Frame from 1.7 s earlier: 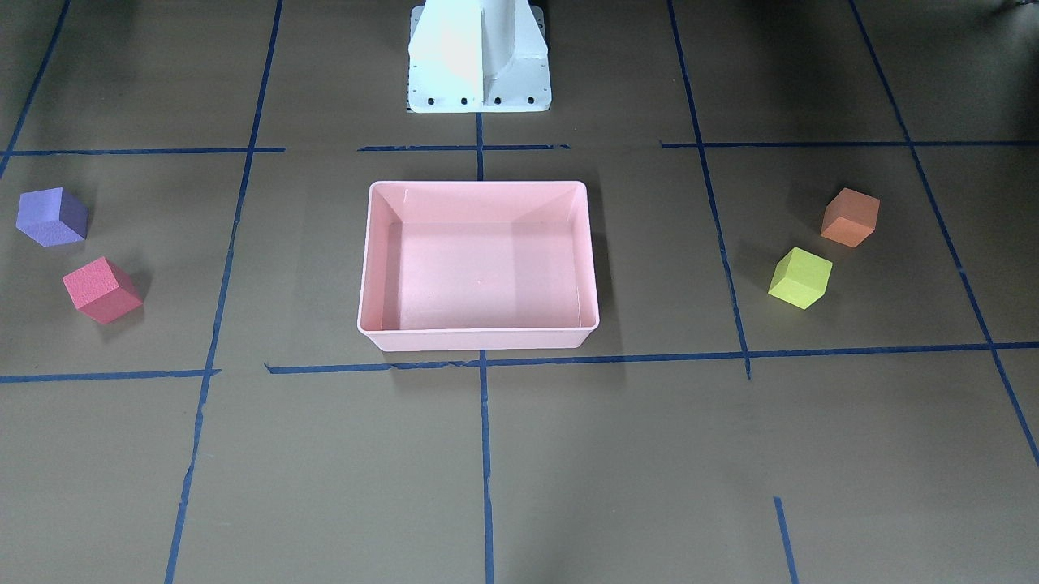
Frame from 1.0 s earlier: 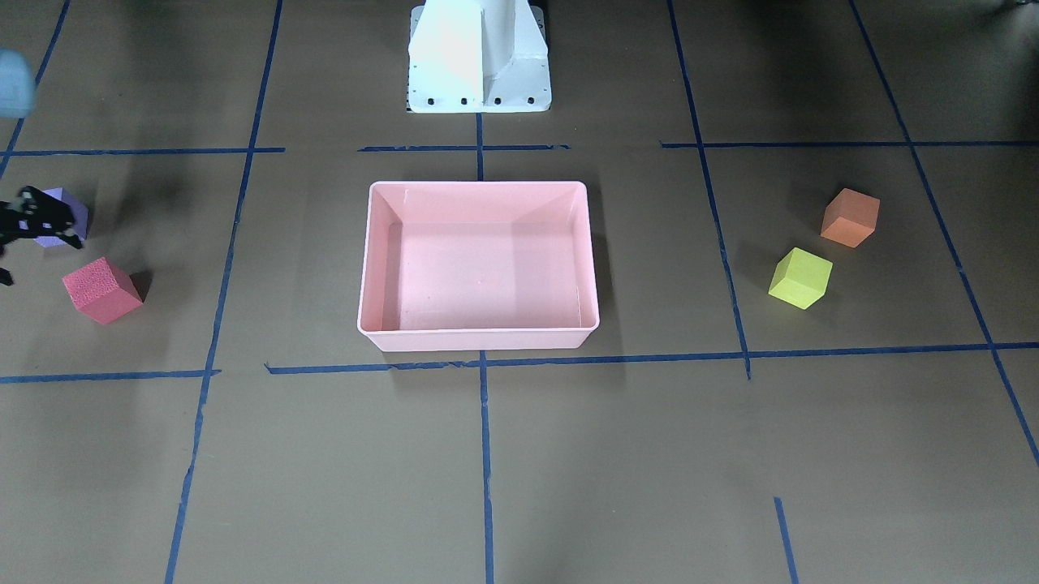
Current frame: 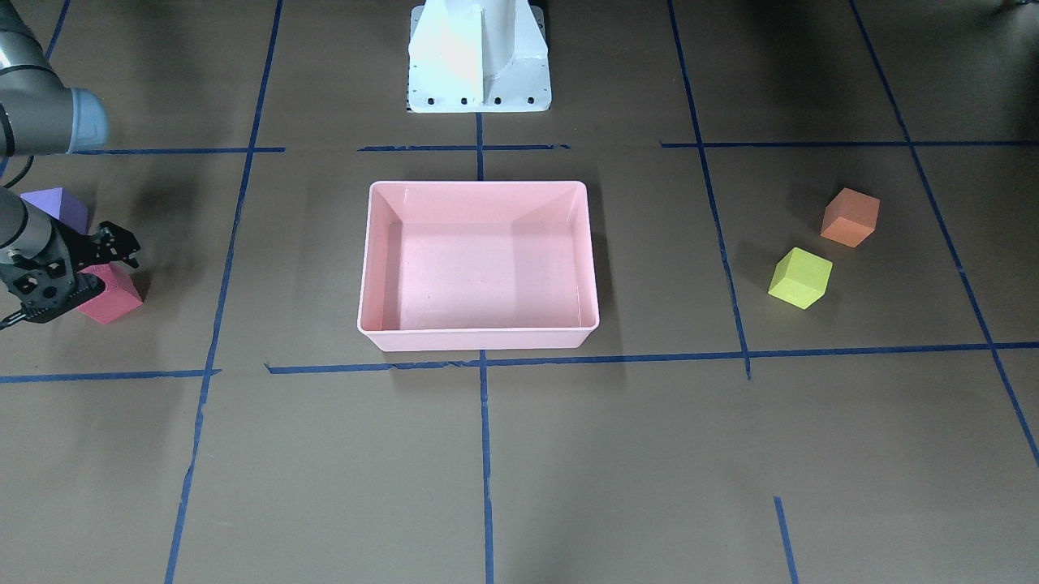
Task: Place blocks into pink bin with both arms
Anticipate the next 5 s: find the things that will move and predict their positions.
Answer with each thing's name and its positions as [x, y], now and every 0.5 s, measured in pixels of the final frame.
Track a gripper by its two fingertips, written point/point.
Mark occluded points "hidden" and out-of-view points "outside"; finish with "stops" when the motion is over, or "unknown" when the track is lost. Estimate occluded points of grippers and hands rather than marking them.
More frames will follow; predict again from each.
red block: [102, 290] [133, 298] [165, 305] [293, 282] [386, 261] [439, 247] [448, 247] stops
robot's left gripper: outside outside outside outside outside outside outside/[985, 223] [915, 272]/[859, 243] [848, 282]/[795, 258] [825, 285]/[775, 263] [805, 285]/[758, 264]
robot's right gripper: [133, 264]/[76, 294] [141, 273]/[103, 294] [186, 292]/[146, 309] [317, 284]/[275, 293] [448, 237]/[404, 236] [493, 219]/[430, 216] [443, 238]/[376, 242] [302, 261]/[229, 280] [204, 251]/[128, 277] [190, 247]/[115, 274] [188, 247]/[112, 274]

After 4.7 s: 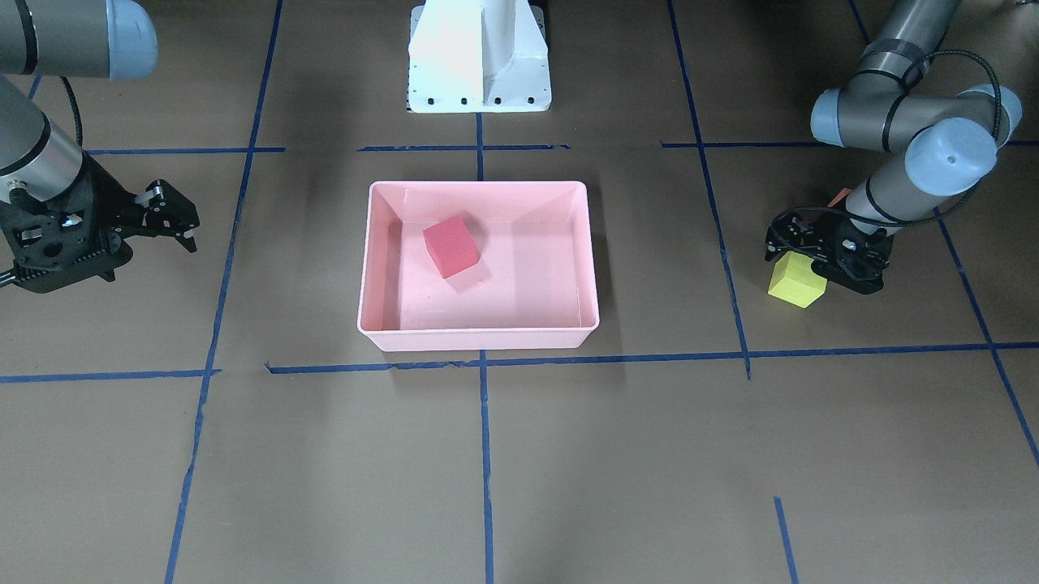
purple block: hidden hidden [52, 216] [52, 216] [52, 216] [52, 216] [52, 216] [52, 216] [83, 215] [118, 214] [239, 215]
yellow block: [800, 277] [765, 272] [729, 266] [661, 253] [573, 236] [537, 229] stops
robot's left gripper: [813, 283]/[764, 262] [789, 284]/[757, 270] [756, 281]/[724, 271] [643, 237]/[604, 233] [583, 205]/[519, 203] [580, 203]/[516, 200] [580, 203]/[516, 201] [584, 205]/[520, 203] [587, 205]/[523, 203] [629, 195]/[566, 181] [714, 197]/[653, 175]
robot's right gripper: [189, 247]/[114, 274] [180, 246]/[105, 274] [123, 232]/[49, 264] [59, 184]/outside [37, 173]/outside [59, 200]/outside [73, 205]/[12, 221] [81, 206]/[23, 222] [94, 206]/[57, 218] [137, 201]/[98, 213] [257, 201]/[214, 209]

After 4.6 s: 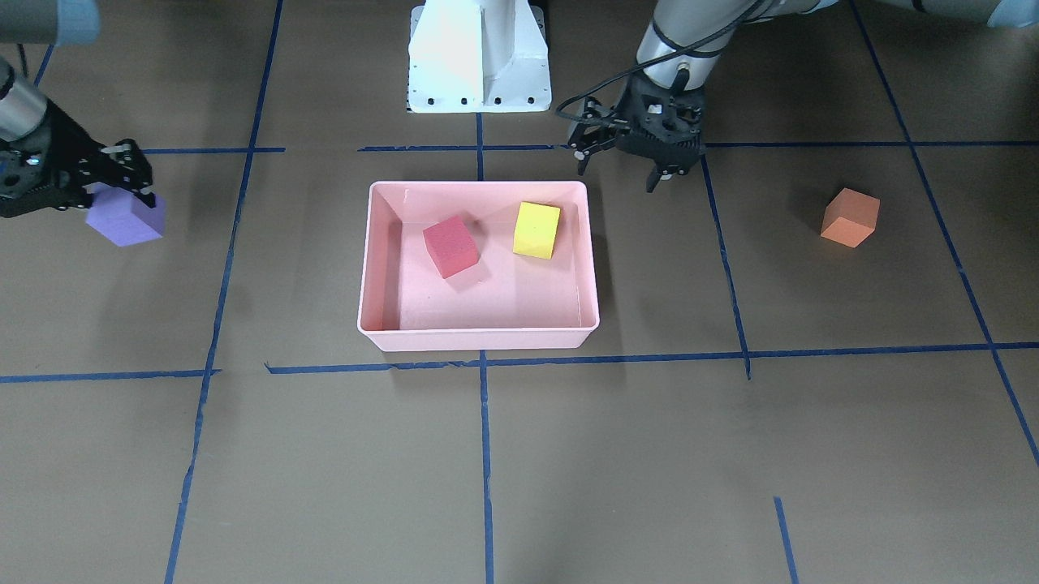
purple block: [123, 214] [260, 215] [396, 216] [506, 277] [541, 293] [528, 280] stops
orange block: [851, 217] [851, 217] [851, 217] [851, 217] [851, 217] [851, 217] [851, 217] [849, 216] [830, 212] [777, 207] [724, 203]
robot's left gripper: [639, 193]/[576, 178] [731, 197]/[669, 175] [825, 198]/[765, 172] [873, 189]/[817, 163] [889, 213]/[837, 190] [889, 220]/[837, 201] [875, 227]/[825, 209] [857, 232]/[812, 214] [836, 226]/[805, 213] [822, 230]/[791, 216] [767, 226]/[729, 214]
robot's right gripper: [150, 203]/[110, 214] [282, 199]/[238, 206] [425, 208]/[383, 208] [483, 222]/[419, 219] [471, 220]/[407, 220] [453, 220]/[389, 220] [444, 222]/[380, 221] [438, 224]/[375, 224] [432, 226]/[369, 226] [408, 231]/[343, 235] [345, 242]/[276, 253]

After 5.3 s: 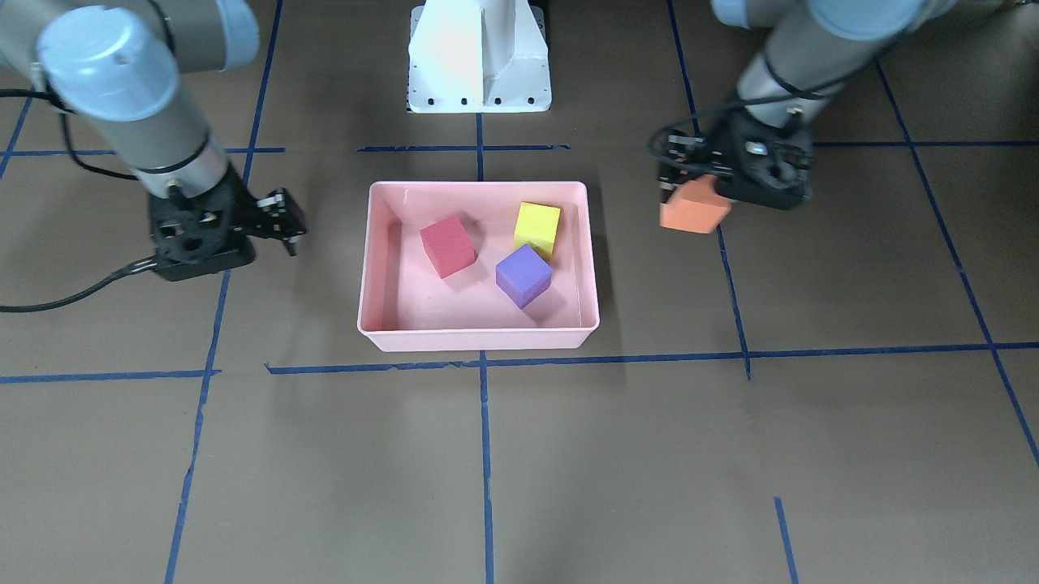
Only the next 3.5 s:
orange block: [696, 201] [554, 224] [473, 270] [440, 313] stops
robot's left gripper: [703, 213]/[663, 204] [558, 221]/[515, 219] [485, 254]/[428, 255] [530, 254]/[465, 249] [698, 268]/[634, 251] [894, 230]/[827, 215] outside/[1009, 169] outside
robot's right gripper: [291, 250]/[220, 266] [157, 259]/[80, 285] [41, 247]/outside outside outside stops

